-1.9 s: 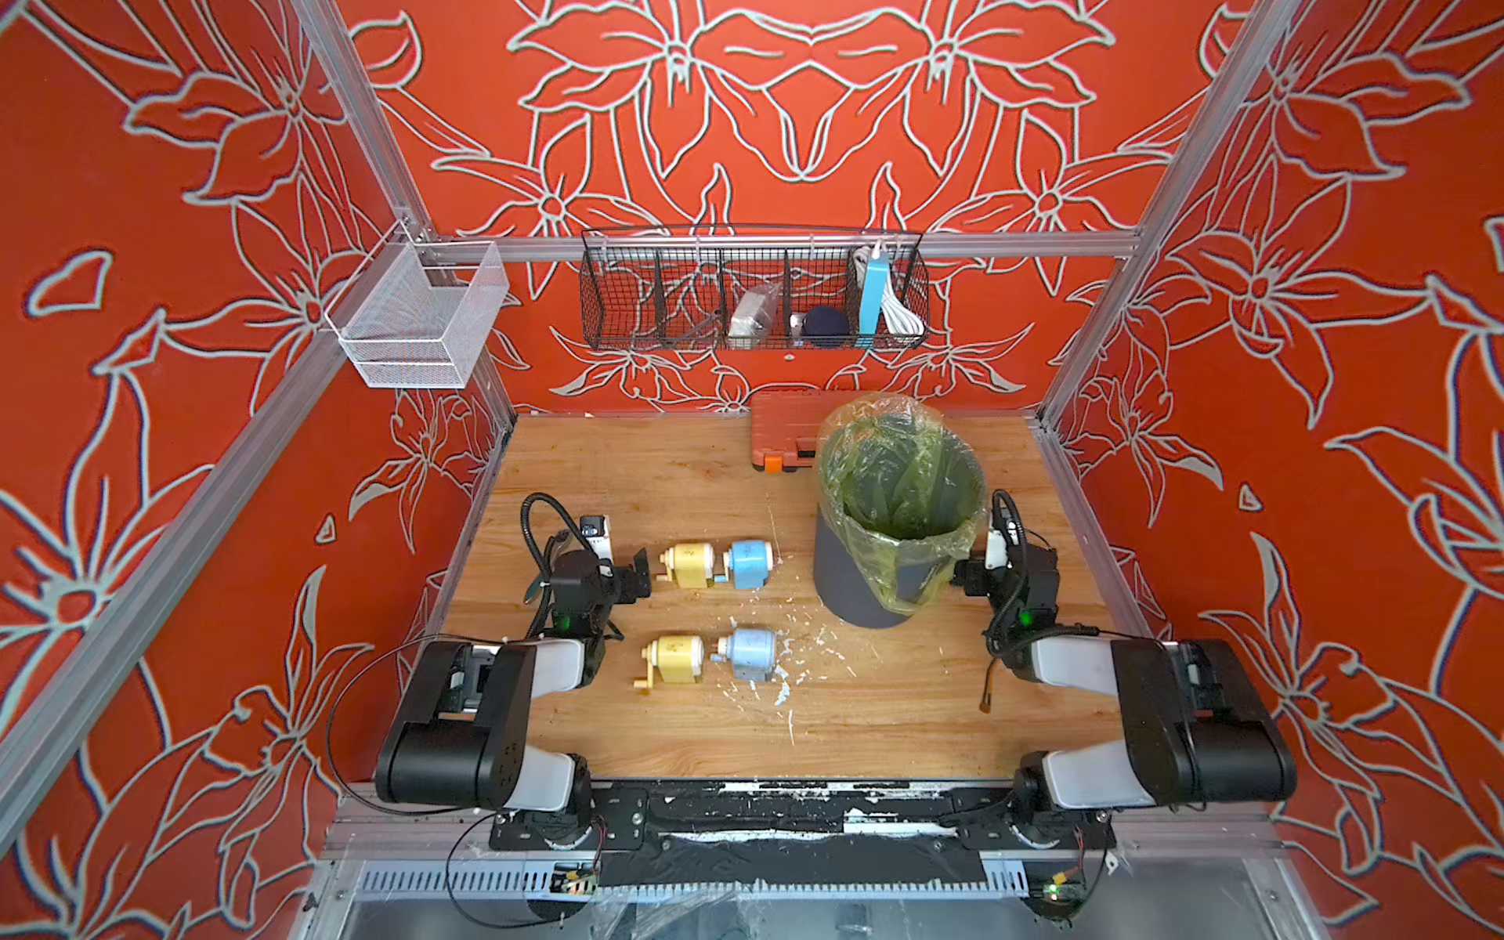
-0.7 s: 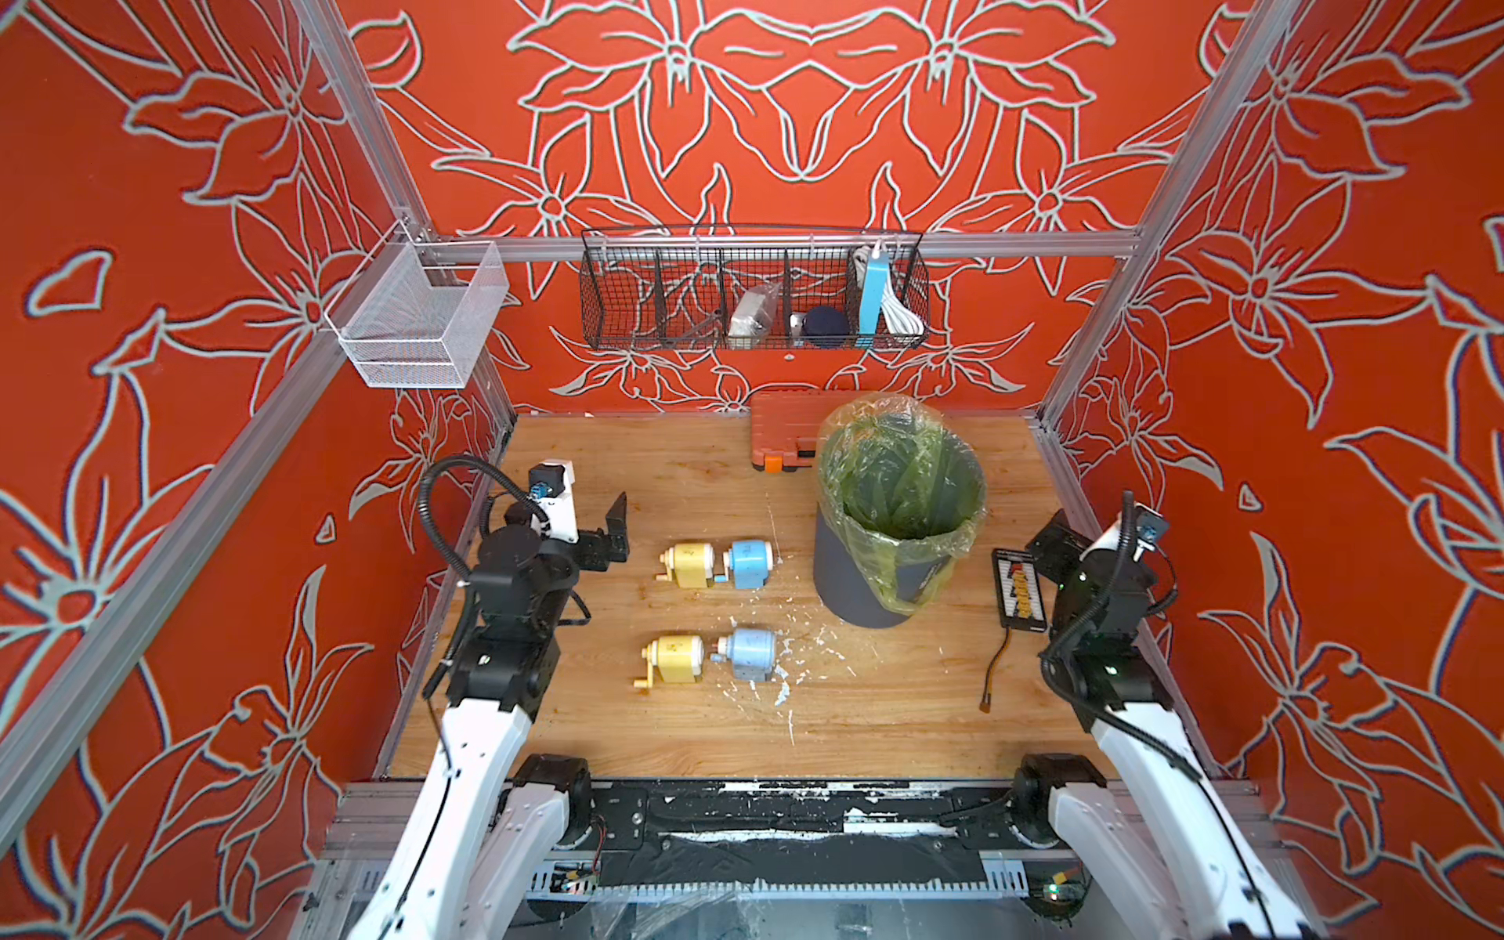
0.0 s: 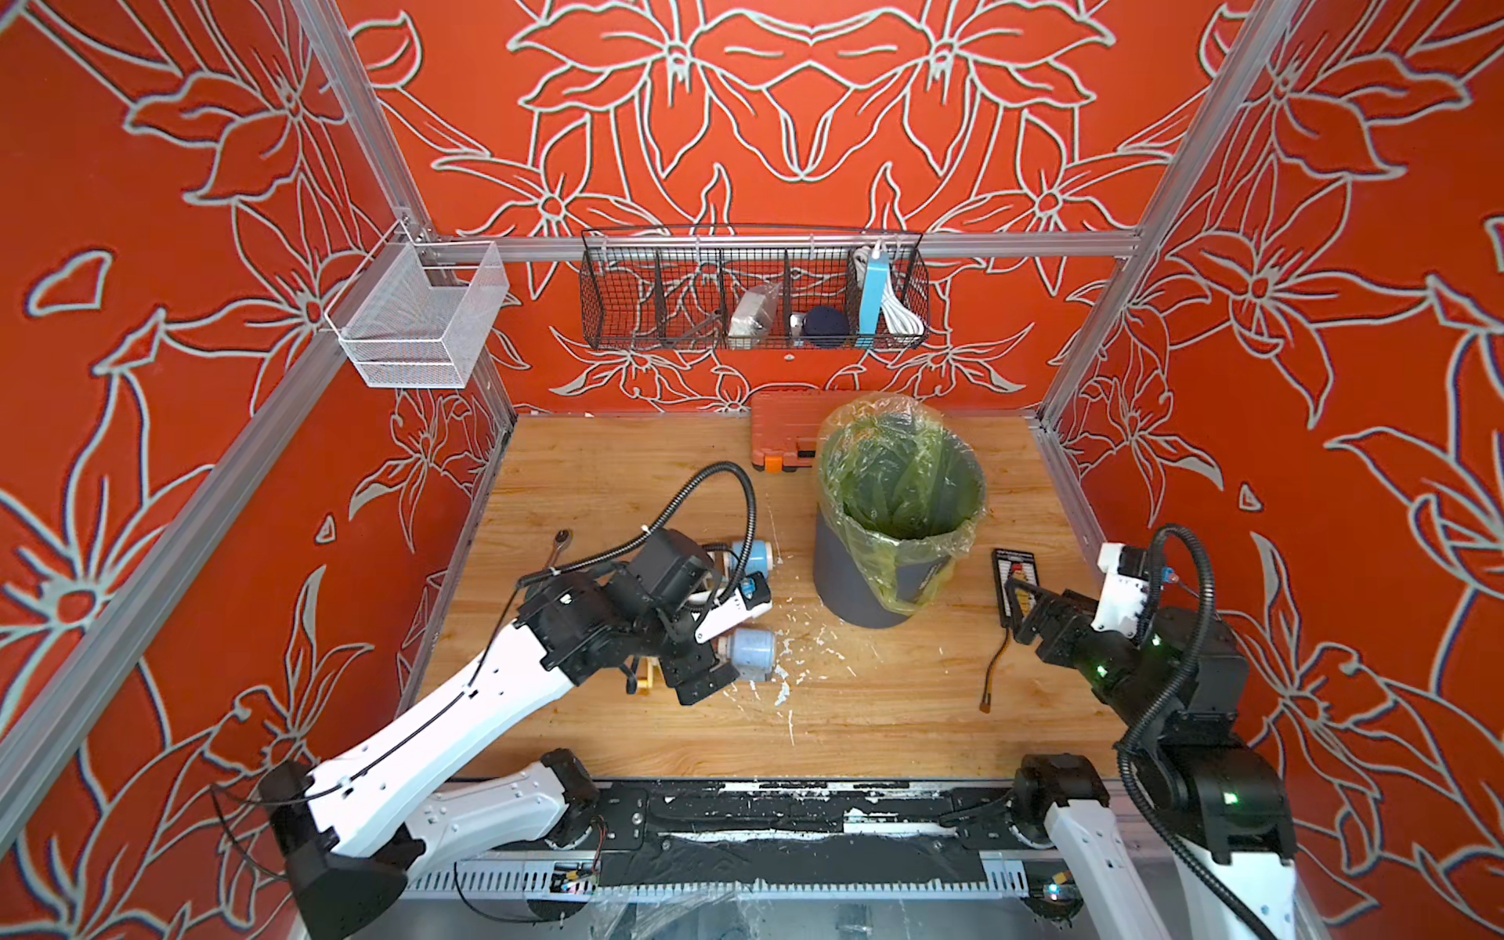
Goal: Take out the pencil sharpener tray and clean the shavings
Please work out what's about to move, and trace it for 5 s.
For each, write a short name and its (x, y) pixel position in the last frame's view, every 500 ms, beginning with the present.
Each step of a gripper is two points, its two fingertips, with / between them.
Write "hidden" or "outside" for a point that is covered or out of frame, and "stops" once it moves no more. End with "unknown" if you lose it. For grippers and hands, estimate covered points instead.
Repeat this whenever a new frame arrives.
pale blue pencil sharpener: (747, 653) (747, 653) (747, 653) (747, 653) (748, 653) (748, 654) (739, 667) (730, 681) (730, 692) stops
robot's left gripper: (708, 605)/(733, 673) (741, 596)/(751, 663) (756, 609)/(755, 669) (757, 624)/(755, 678) (756, 639)/(754, 675) (754, 636)/(754, 672) (746, 641)/(743, 681) (739, 666)/(734, 709) (742, 674)/(736, 719) stops
robot's right gripper: (1007, 580)/(1060, 594) (995, 604)/(1050, 612) (1007, 605)/(1069, 611) (1007, 608)/(1072, 612) (1009, 609)/(1073, 612) (1010, 613)/(1074, 614) (952, 578)/(996, 542) (846, 689)/(866, 630) (781, 711)/(796, 647) (761, 731)/(772, 666) (759, 736)/(768, 675)

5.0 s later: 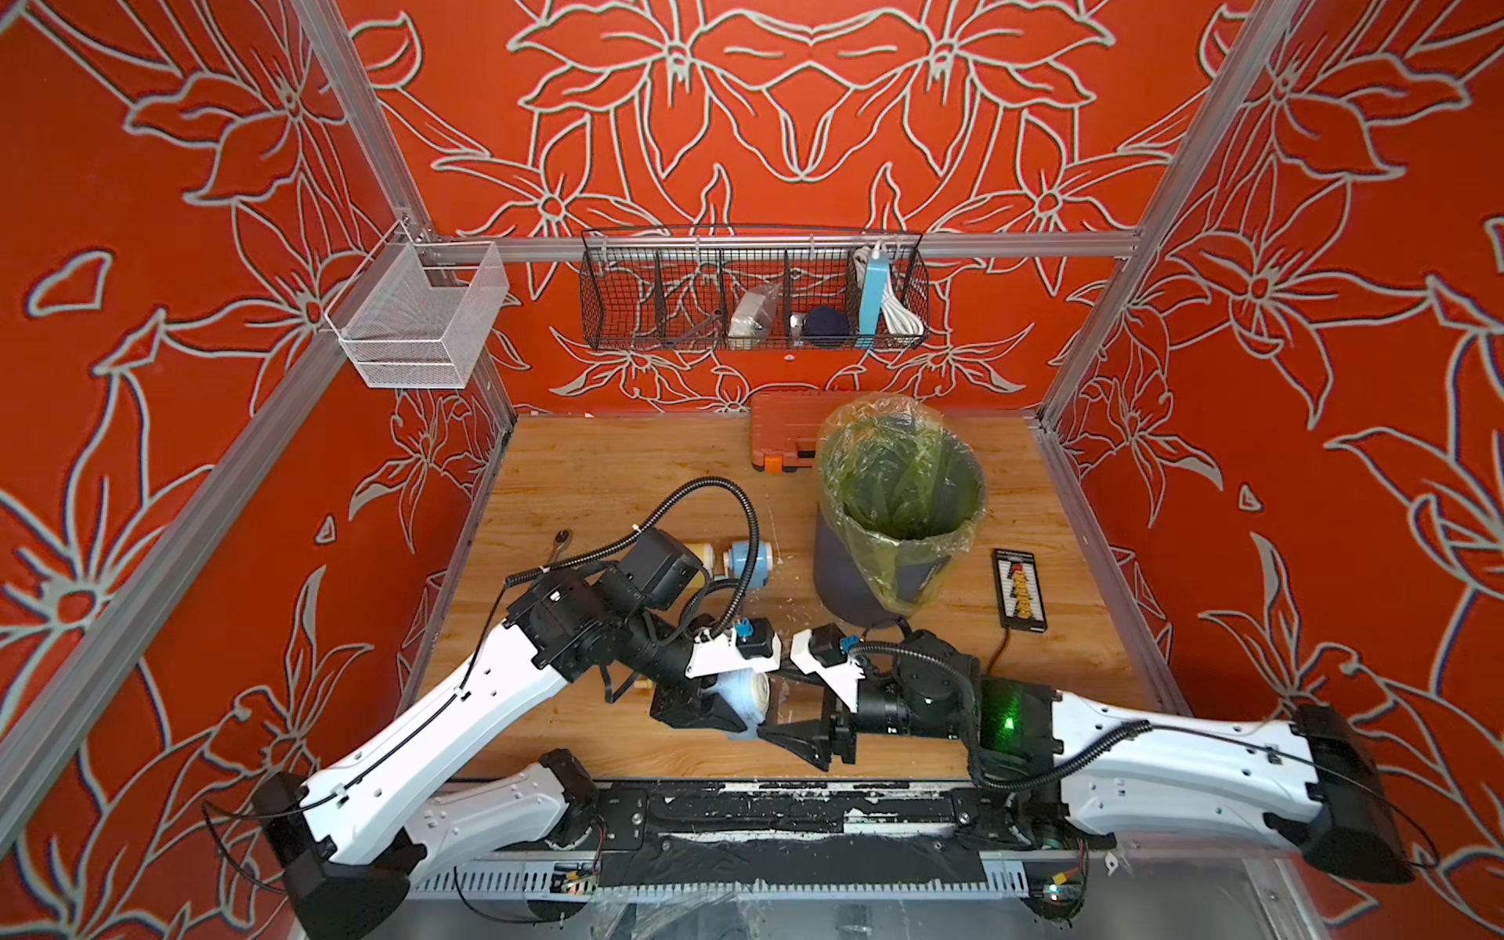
pale blue pencil sharpener: (736, 696) (736, 698) (734, 701) (737, 704) (743, 705) (743, 706) (739, 714) (736, 722) stops
clear shavings tray: hidden hidden (759, 707) (762, 708) (770, 710) (785, 710) (806, 692) (843, 645) (894, 563) (922, 491) (905, 451)
robot's left gripper: (748, 681)/(743, 725) (748, 682)/(743, 727) (749, 688)/(744, 732) (744, 693)/(740, 737) (756, 689)/(750, 734) (755, 691)/(749, 737) (751, 697)/(744, 744) (746, 704)/(740, 750) stops
robot's right gripper: (759, 736)/(768, 675) (761, 735)/(769, 686) (766, 736)/(772, 692) (762, 740)/(767, 696) (783, 733)/(789, 686) (797, 734)/(802, 688) (824, 709)/(836, 667) (846, 679)/(863, 641) (897, 575)/(925, 554) (930, 493)/(964, 494) (909, 448)/(925, 473)

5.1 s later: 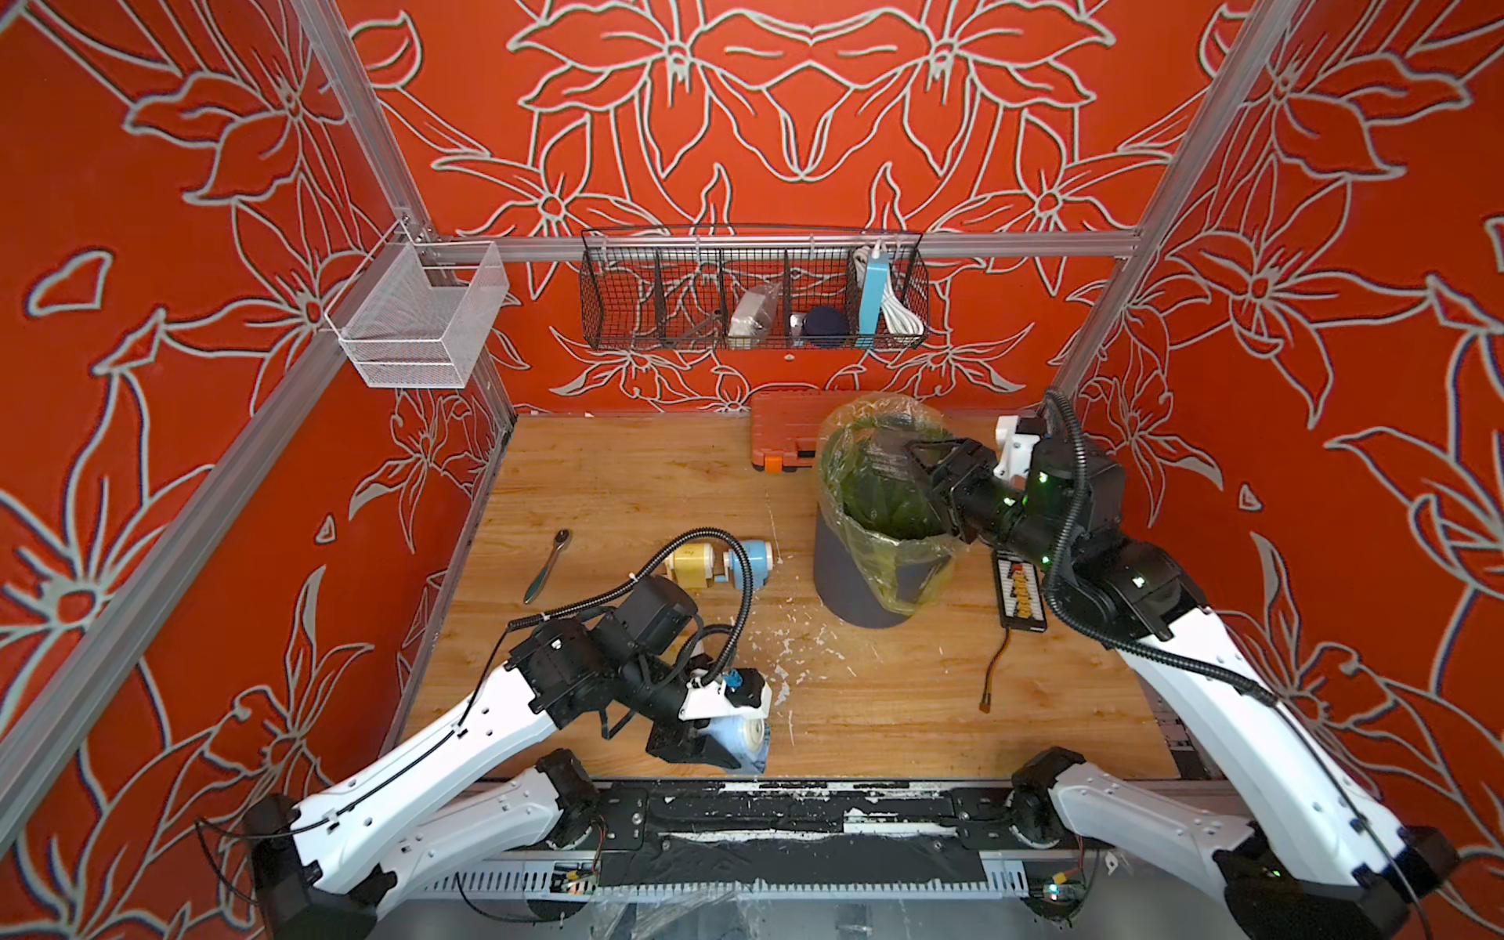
pale blue pencil sharpener: (733, 736) (733, 740) (740, 736) (745, 731) (749, 729) (766, 718) (779, 705) stops
clear shavings tray: (900, 444) (905, 454) (900, 449) (907, 462) (914, 577) (906, 649) (868, 676) (832, 704) (826, 705) (823, 703) (808, 705)
robot's left gripper: (746, 717)/(737, 763) (747, 720)/(737, 766) (752, 717)/(743, 762) (757, 714)/(747, 760) (765, 713)/(753, 760) (781, 704)/(771, 749) (796, 688)/(786, 732) stops
robot's right gripper: (907, 447)/(918, 476) (927, 447)/(914, 486) (922, 436)/(905, 475) (920, 456)/(919, 483) (930, 596)/(943, 571) (924, 672)/(932, 632) (887, 699)/(891, 655) (849, 732)/(851, 683) (837, 728)/(841, 679) (837, 724)/(843, 675) (819, 728)/(825, 680)

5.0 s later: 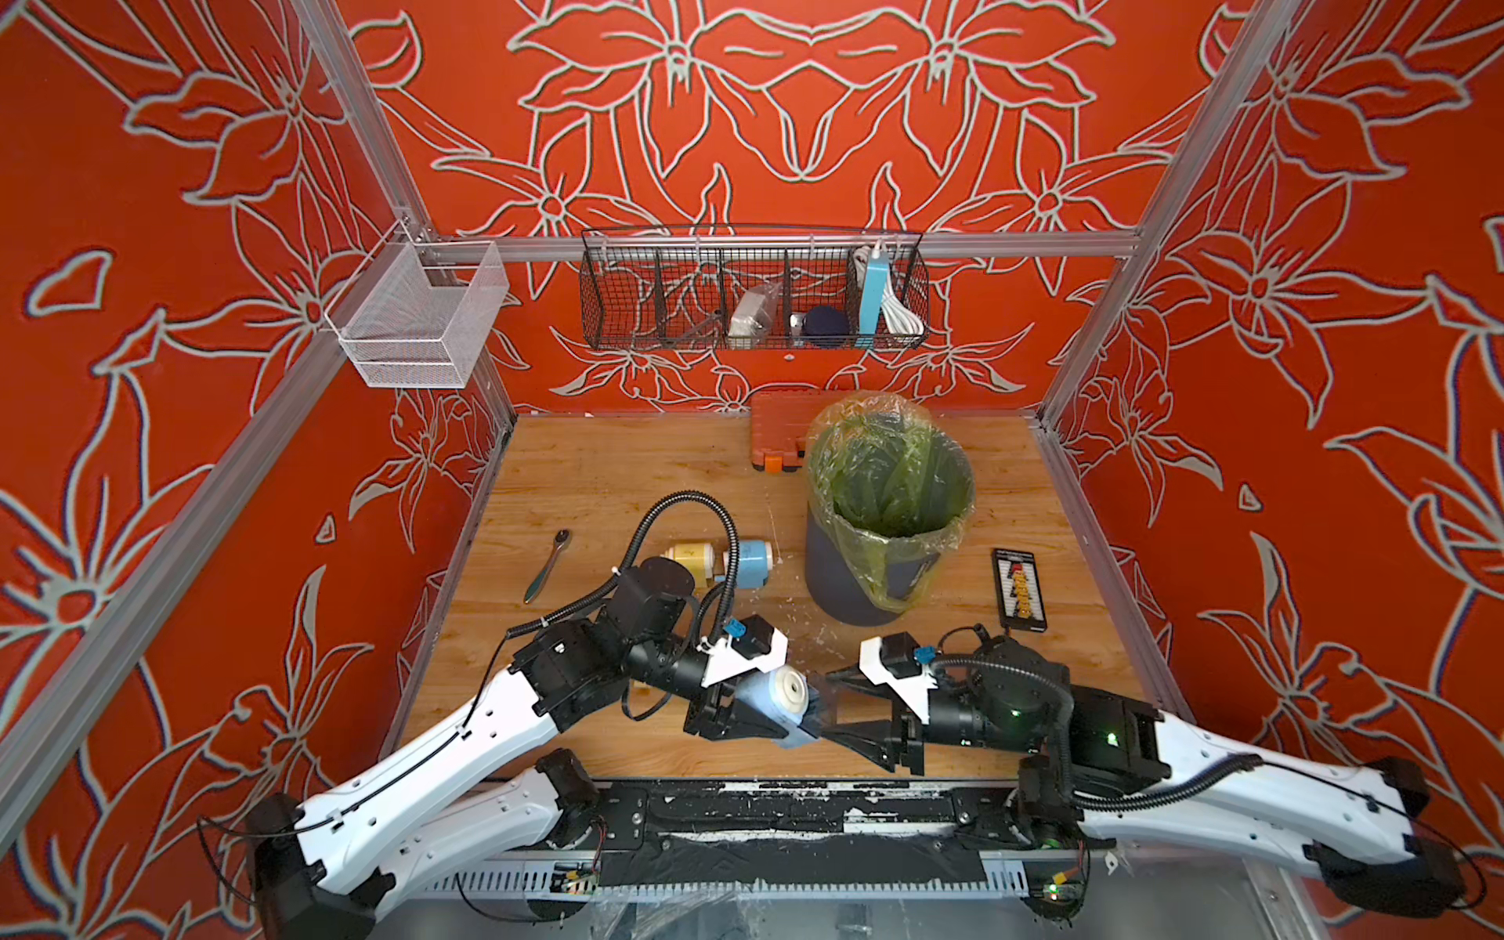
robot's left gripper: (791, 686)/(785, 732) (791, 686)/(785, 732) (792, 691)/(784, 737) (789, 695)/(782, 740) (789, 689)/(783, 733) (782, 671)/(784, 709) (778, 665)/(780, 701) (778, 670)/(779, 704) (779, 669)/(780, 707) (775, 646)/(775, 712) (735, 561)/(749, 618)
robot's right gripper: (819, 728)/(825, 680) (819, 738)/(826, 681) (846, 722)/(856, 670) (812, 713)/(822, 676) (864, 677)/(880, 646) (927, 657)/(952, 630) (910, 678)/(941, 641) (920, 678)/(952, 643) stops

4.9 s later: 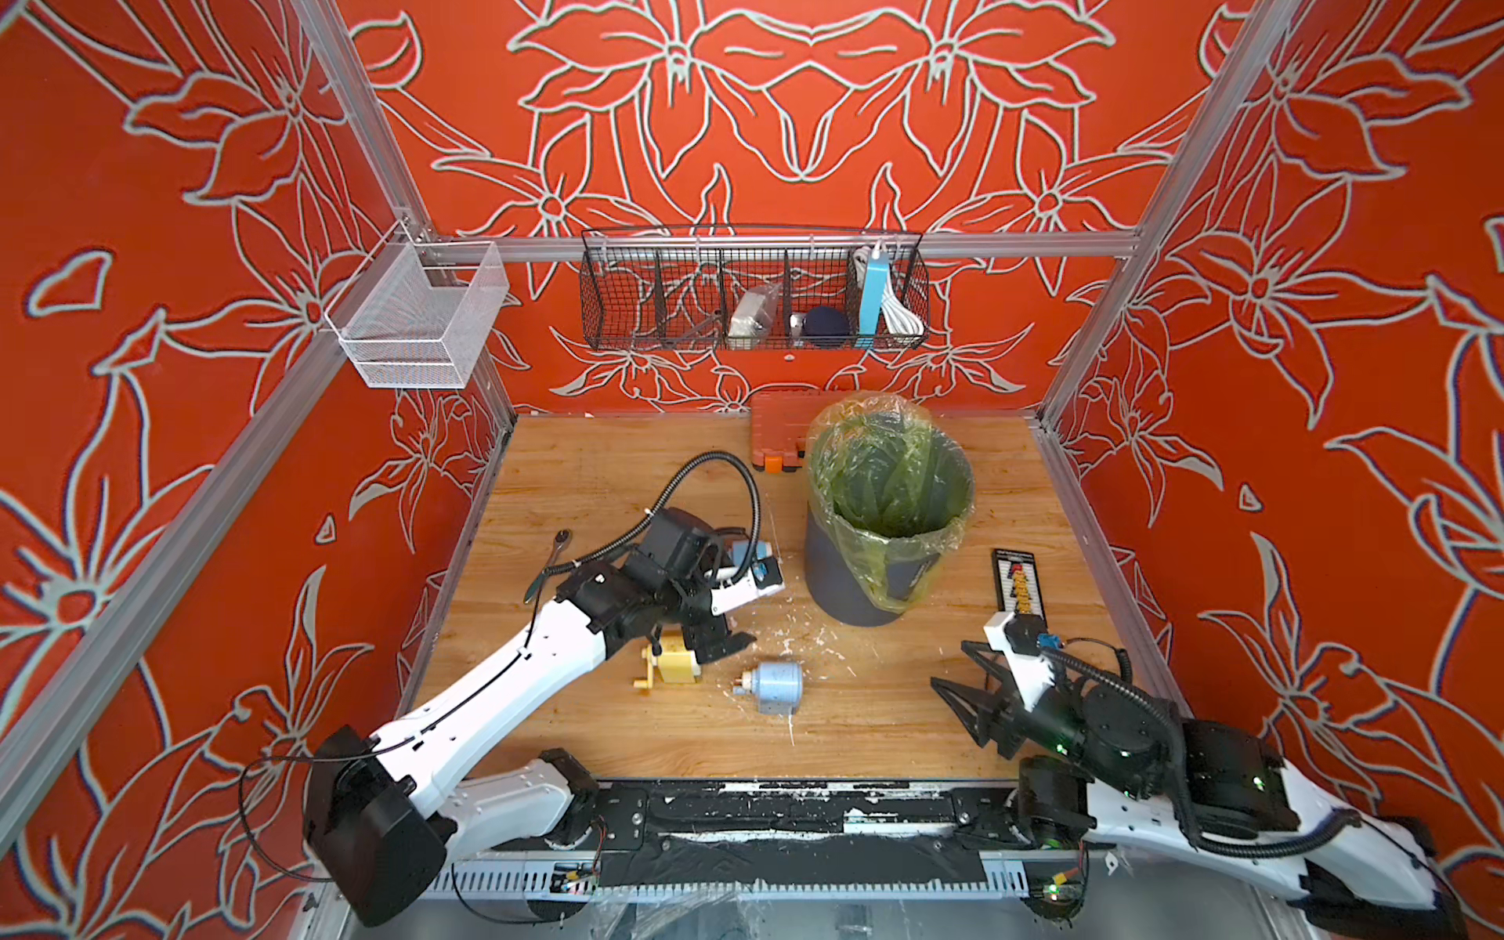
bright blue pencil sharpener: (747, 564) (747, 564) (747, 564) (747, 564) (747, 566) (740, 557) (734, 607) (728, 657) (726, 679) stops
robot's left gripper: (737, 577)/(752, 638) (746, 516)/(754, 560) (755, 538)/(760, 570) (757, 548)/(762, 579) (757, 554)/(761, 580) (746, 537)/(752, 570) (738, 613)/(737, 656) (740, 650)/(734, 696) (743, 657)/(735, 704) stops
robot's right gripper: (931, 679)/(961, 647) (945, 672)/(976, 640) (948, 673)/(978, 641) (952, 673)/(981, 641) (953, 673)/(982, 641) (940, 664)/(978, 616) (800, 695)/(820, 625) (759, 711)/(769, 643) (751, 719)/(759, 656) (754, 712)/(759, 666) (758, 714)/(763, 669)

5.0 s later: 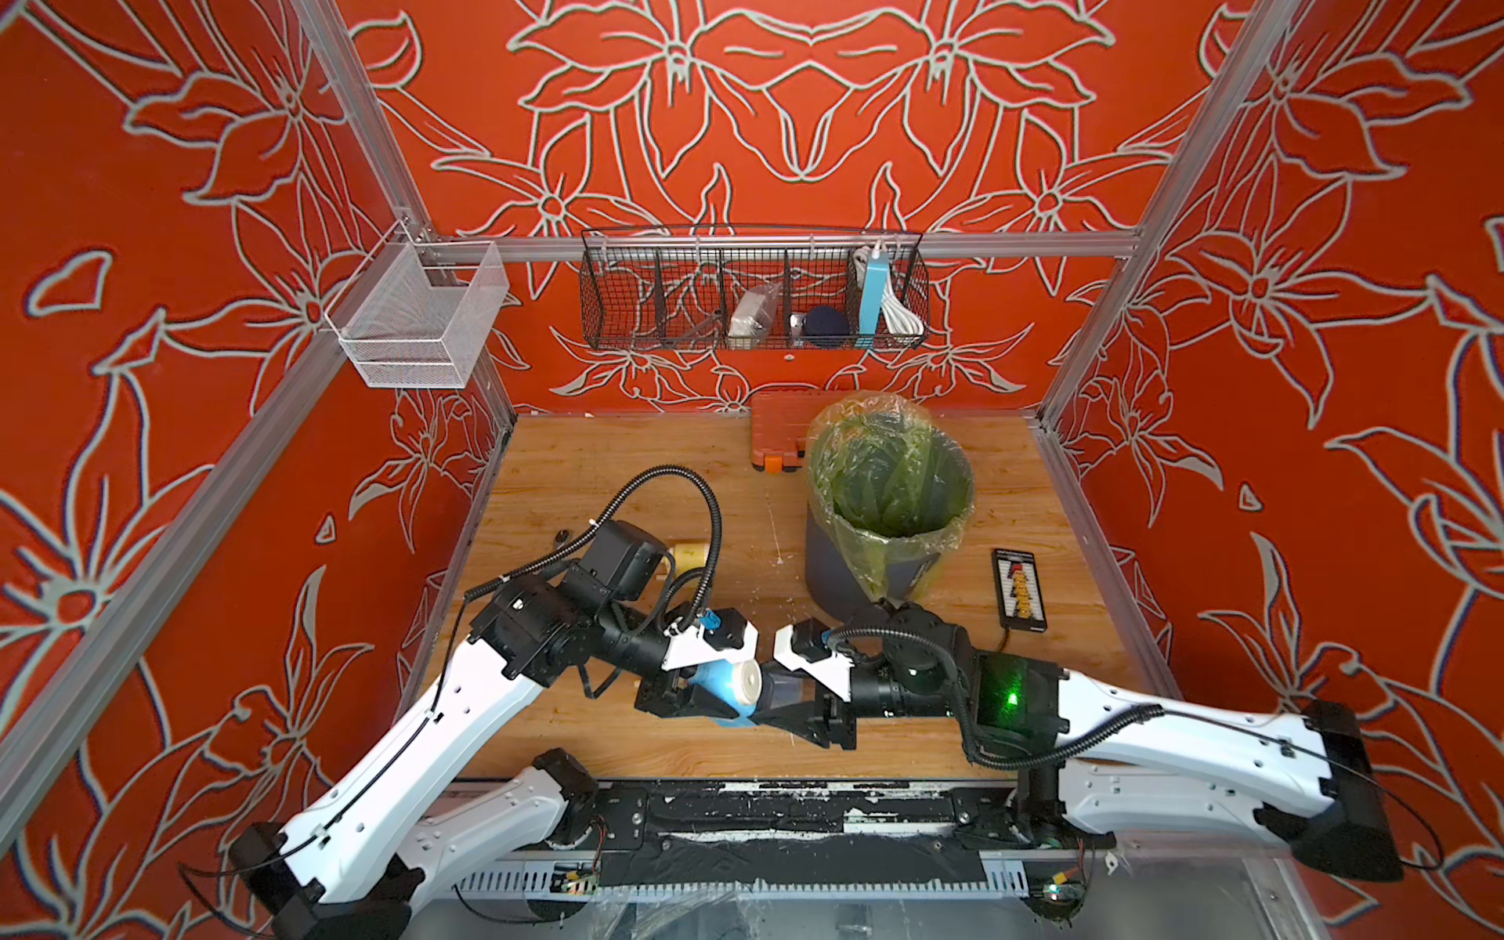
robot's right gripper: (758, 714)/(763, 669) (782, 690)/(783, 688) (766, 735)/(773, 678) (760, 726)/(767, 672) (759, 722)/(765, 678) (776, 711)/(783, 670) (771, 728)/(780, 667) (758, 734)/(768, 671) (757, 728)/(766, 673) (760, 725)/(766, 681) (772, 724)/(778, 679)

